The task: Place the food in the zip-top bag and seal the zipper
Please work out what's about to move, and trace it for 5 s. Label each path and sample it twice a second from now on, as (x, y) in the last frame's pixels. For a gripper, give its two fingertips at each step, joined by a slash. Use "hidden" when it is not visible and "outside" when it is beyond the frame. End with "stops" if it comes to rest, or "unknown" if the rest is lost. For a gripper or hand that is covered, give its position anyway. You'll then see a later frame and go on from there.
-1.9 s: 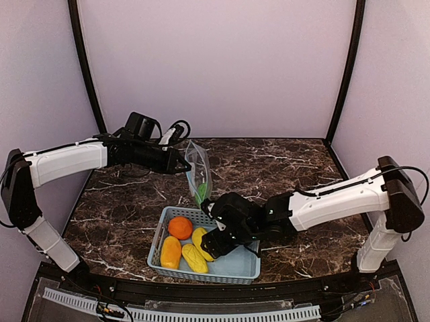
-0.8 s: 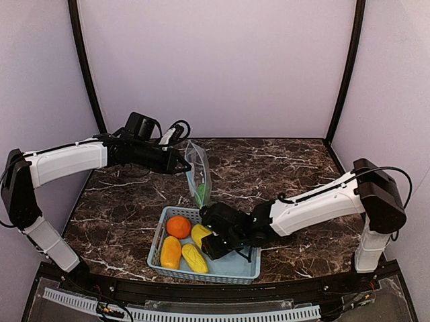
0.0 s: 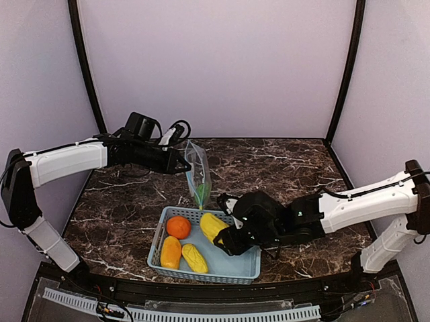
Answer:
clear zip-top bag: (199, 172) (201, 174) (203, 176) (203, 176) (205, 177) (209, 180) (205, 183) (203, 181) (203, 178) stops
smooth yellow fruit: (215, 230) (210, 193) (206, 183) (206, 178) (206, 176) (210, 187) (197, 186) (194, 185) (198, 183) stops
green vegetable: (201, 193) (203, 197) (205, 200) (206, 200) (207, 201) (209, 202) (204, 202) stops
left gripper: (191, 169)/(191, 166) (195, 172)/(195, 169) (197, 173)/(197, 171) (198, 174)/(198, 171) (200, 176)/(200, 173) (200, 177)/(200, 174) (200, 178)/(200, 175) (198, 176)/(198, 173) stops
right gripper: (214, 242)/(226, 231) (207, 206)/(219, 194) (202, 194)/(214, 183) (203, 188)/(213, 177) (202, 186)/(211, 175) (203, 185)/(210, 176) (202, 185)/(208, 174) (201, 184)/(208, 173) (204, 208)/(215, 198) (194, 246)/(205, 236) (188, 261)/(200, 251)

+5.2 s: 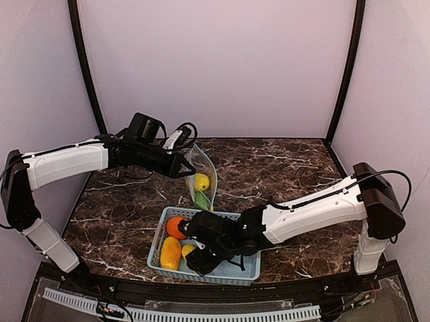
smooth yellow fruit: (199, 182) (199, 182) (199, 182) (199, 182) (198, 182) (200, 182) (201, 182) (199, 184) (195, 187) (195, 189) (190, 189)
yellow corn cob: (194, 258) (196, 256) (198, 253) (201, 247) (207, 229) (217, 200) (213, 180) (210, 170) (205, 168) (205, 171) (207, 181)
right gripper: (187, 263)/(200, 253) (192, 261)/(203, 251) (197, 258)/(206, 248) (202, 253)/(211, 243) (212, 238)/(220, 228) (220, 208)/(227, 199) (216, 189)/(223, 179) (211, 184)/(218, 170) (206, 182)/(213, 168) (203, 182)/(211, 170) (205, 185)/(213, 174)

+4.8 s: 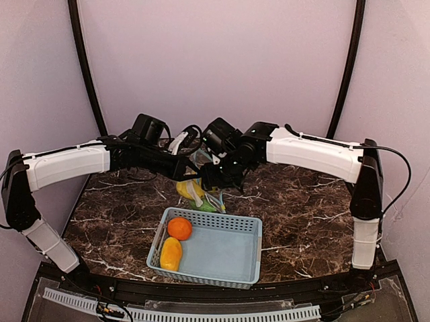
clear zip-top bag: (202, 184) (201, 183) (201, 182) (202, 175) (203, 172) (203, 176) stops
smooth yellow fruit: (190, 189) (190, 189) (190, 187) (195, 178) (197, 176) (195, 182) stops
yellow-orange mango: (171, 254) (171, 254) (171, 254) (171, 254) (171, 254) (171, 254) (171, 254) (171, 254) (171, 254) (171, 254) (179, 250)
green vegetable: (203, 206) (203, 206) (203, 204) (203, 195) (201, 193) (199, 200) (197, 202) (197, 202) stops
left gripper: (202, 176)/(202, 174) (200, 175)/(200, 173) (198, 174)/(198, 171) (188, 166)/(188, 163) (186, 163)/(186, 161) (192, 167)/(192, 165) stops
right gripper: (202, 187)/(212, 178) (209, 183)/(215, 171) (214, 179)/(218, 167) (220, 172)/(221, 166) (222, 170)/(222, 166) (216, 173)/(219, 168) (210, 179)/(216, 172) (203, 196)/(213, 188) (174, 234)/(187, 226) (161, 254)/(178, 249) (178, 252)/(189, 243)

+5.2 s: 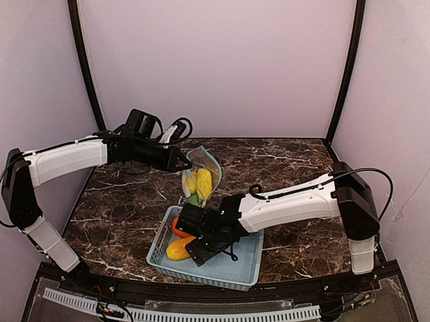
yellow-orange mango: (183, 248) (185, 253) (184, 256) (177, 259) (175, 261) (174, 264) (174, 264) (180, 261) (209, 226) (223, 190) (213, 177)
round orange: (183, 227) (180, 231) (179, 231) (179, 232) (176, 240) stops
right gripper: (187, 251)/(194, 241) (190, 252)/(194, 241) (178, 251)/(186, 241) (176, 263)/(182, 251) (178, 265)/(184, 255) (177, 270)/(184, 259) (180, 271)/(186, 259) (187, 269)/(193, 256) (213, 234)/(221, 221) (222, 196)/(231, 183) (208, 184)/(218, 171)

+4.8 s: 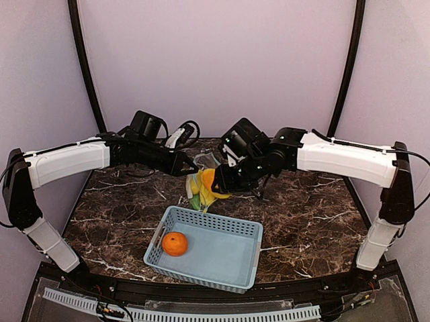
smooth yellow fruit: (194, 184) (193, 185) (191, 187) (190, 188) (190, 188) (191, 188) (186, 188) (186, 186) (187, 184) stops
yellow-orange mango: (216, 183) (207, 168) (203, 171) (200, 172) (199, 172) (198, 171) (194, 171) (195, 168) stops
right gripper: (212, 189)/(222, 176) (200, 176)/(210, 165) (202, 177)/(210, 167) (203, 179)/(209, 169) (201, 182)/(207, 173) (199, 181)/(204, 172) (198, 182)/(204, 175) (193, 184)/(206, 188) (181, 216)/(196, 227) (169, 243)/(185, 258) (161, 244)/(176, 260)

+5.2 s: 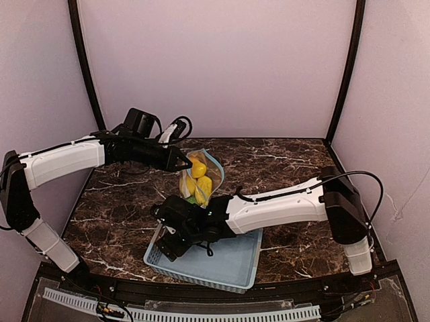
clear zip-top bag: (200, 178) (200, 178) (200, 178) (200, 179) (199, 180) (197, 181) (196, 181) (196, 181) (196, 181) (194, 182) (191, 182)
smooth yellow fruit: (189, 183) (189, 183) (189, 183) (189, 183) (187, 184) (184, 185) (182, 187) (182, 187) (182, 187) (178, 187) (175, 187)
yellow corn cob: (204, 190) (204, 190) (204, 190) (203, 191) (202, 192) (200, 195) (199, 195) (199, 195) (198, 195) (196, 195) (194, 195)
yellow-orange mango: (196, 167) (196, 167) (196, 167) (196, 167) (196, 166) (191, 167) (190, 169) (191, 170) (191, 170) (188, 171) (186, 171)
round orange: hidden hidden (191, 203) (200, 187) (203, 173) (207, 181) (208, 181) (208, 181) (208, 181) (206, 181) (203, 181)
green vegetable: (193, 202) hidden hidden hidden (192, 202) (191, 203) (190, 204) (190, 204) (188, 204) (185, 204) (181, 203)
right gripper: (158, 243)/(173, 259) (168, 230)/(186, 237) (178, 216)/(198, 216) (190, 193)/(209, 192) (192, 176)/(209, 179) (194, 176)/(207, 181) (194, 174)/(204, 183) (208, 166)/(217, 176) (224, 177)/(228, 181) (218, 180)/(221, 183) (216, 180)/(218, 182)

